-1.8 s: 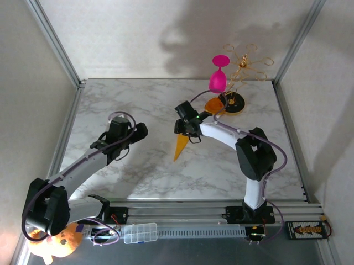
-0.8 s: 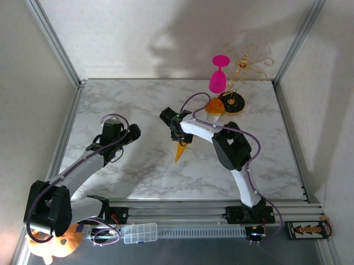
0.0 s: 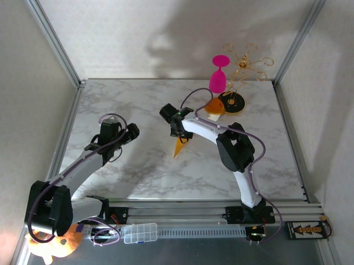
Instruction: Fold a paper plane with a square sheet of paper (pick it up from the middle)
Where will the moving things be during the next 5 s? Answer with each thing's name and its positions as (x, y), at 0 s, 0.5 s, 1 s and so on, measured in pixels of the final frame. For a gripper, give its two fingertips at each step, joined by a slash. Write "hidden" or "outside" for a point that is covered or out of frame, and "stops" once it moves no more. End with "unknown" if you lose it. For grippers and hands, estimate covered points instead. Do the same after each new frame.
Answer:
orange paper plane: (180, 139) (164, 136) (156, 143) (157, 143) (158, 142) (159, 142) (160, 142) (160, 142) (160, 142) (159, 146) (159, 145)
robot's left gripper: (118, 138)/(134, 129) (115, 142)/(129, 131) (134, 146)/(140, 140) (149, 148)/(151, 146) (152, 148)/(153, 146) (154, 147)/(155, 146) (155, 143)/(155, 143) (156, 142)/(156, 142) (152, 143)/(152, 143) (150, 147)/(150, 147) (150, 147)/(150, 147)
robot's right gripper: (184, 134)/(184, 134) (161, 128)/(161, 128) (162, 139)/(162, 139) (163, 138)/(163, 138) (163, 138)/(164, 138) (163, 138)/(163, 138) (166, 141)/(170, 142) (163, 139)/(166, 140) (170, 141)/(170, 141) (168, 141)/(170, 141) (167, 143)/(169, 144)

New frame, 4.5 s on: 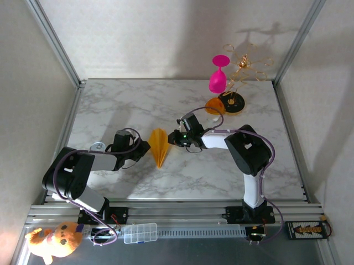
robot's left gripper: (150, 147)/(150, 147) (150, 147)/(150, 147) (148, 148)/(150, 146) (152, 147)/(155, 144) (156, 149)/(161, 146) (156, 152)/(163, 148) (156, 151)/(164, 148) (155, 151)/(164, 148) (155, 149)/(163, 147) (156, 151)/(162, 149) (157, 149)/(159, 149)

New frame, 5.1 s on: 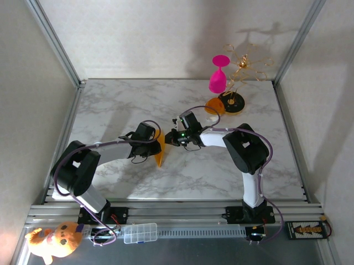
orange paper plane: (159, 146) (159, 146) (159, 146) (160, 146) (160, 146) (161, 147) (161, 147) (160, 146) (161, 134) (163, 126) (164, 125)
robot's left gripper: (156, 149)/(159, 149) (157, 149)/(158, 148) (158, 150)/(160, 150) (157, 150)/(160, 149) (158, 151)/(162, 150) (159, 152)/(162, 151) (159, 152)/(161, 151) (160, 150)/(161, 150) (160, 135)/(160, 135) (162, 125)/(162, 125) (161, 127)/(164, 126)
robot's right gripper: (164, 142)/(165, 142) (164, 142)/(165, 142) (164, 142)/(165, 142) (165, 142)/(166, 142) (165, 142)/(166, 142) (165, 142)/(166, 142) (165, 141)/(166, 142) (165, 141)/(166, 142) (172, 126)/(183, 129) (190, 129)/(203, 132) (190, 129)/(202, 132)

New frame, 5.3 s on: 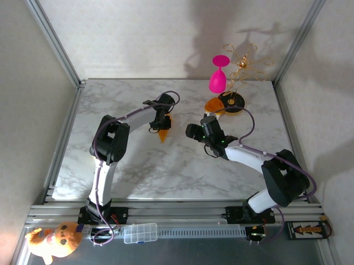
orange paper plane: (164, 125) (165, 125) (165, 120) (166, 115) (166, 109) stops
robot's left gripper: (160, 127)/(165, 127) (159, 129)/(166, 128) (158, 128)/(166, 127) (161, 117)/(168, 116) (162, 111)/(171, 110) (160, 106)/(171, 105) (156, 99)/(169, 96) (159, 113)/(168, 111) (160, 112)/(168, 110) (163, 110)/(170, 109) (163, 114)/(169, 113)
robot's right gripper: (190, 129)/(202, 133) (189, 130)/(202, 133) (189, 130)/(202, 134) (194, 126)/(207, 131) (194, 126)/(207, 131) (195, 126)/(208, 130) (197, 122)/(212, 128) (198, 122)/(213, 128) (196, 123)/(211, 129) stops

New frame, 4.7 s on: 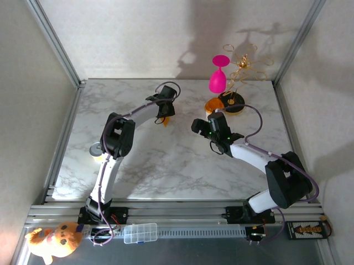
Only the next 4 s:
robot's left gripper: (163, 113)/(170, 111) (162, 114)/(168, 113) (161, 114)/(171, 113) (161, 114)/(172, 113) (160, 113)/(173, 112) (148, 90)/(166, 85) (87, 126)/(105, 114) (81, 143)/(99, 131) (93, 133)/(112, 127)
robot's right gripper: (196, 124)/(211, 130) (196, 124)/(211, 130) (196, 124)/(211, 130) (196, 124)/(211, 130) (196, 123)/(211, 129) (203, 112)/(220, 119) (239, 114)/(259, 123) (249, 133)/(268, 141) (241, 128)/(260, 132)

